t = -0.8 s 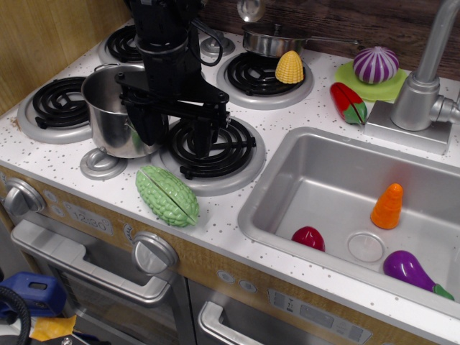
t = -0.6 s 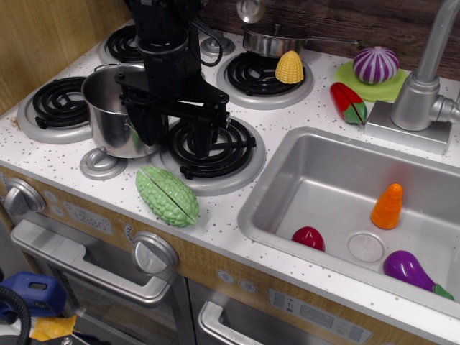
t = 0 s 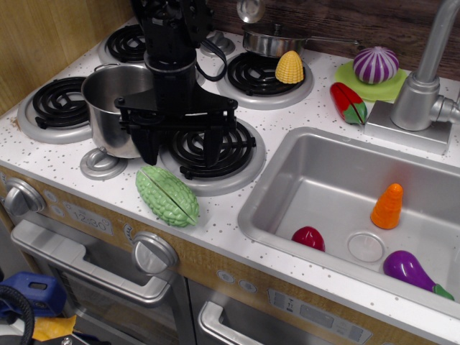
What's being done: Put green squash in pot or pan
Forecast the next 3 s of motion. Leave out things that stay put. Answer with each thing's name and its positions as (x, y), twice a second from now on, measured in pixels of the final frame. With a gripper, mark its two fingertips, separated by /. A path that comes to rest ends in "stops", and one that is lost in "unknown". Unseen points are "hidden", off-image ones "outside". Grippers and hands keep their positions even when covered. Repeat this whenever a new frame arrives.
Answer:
green bumpy squash: (167, 196) (167, 197) (164, 199) (160, 189) (124, 139) (109, 70) (125, 106)
black robot gripper: (151, 165)/(211, 166) (151, 185)/(209, 174) (139, 213)/(191, 198) (137, 201)/(187, 186) (93, 147)/(156, 144) (84, 77)/(139, 84) (83, 60)/(136, 69)

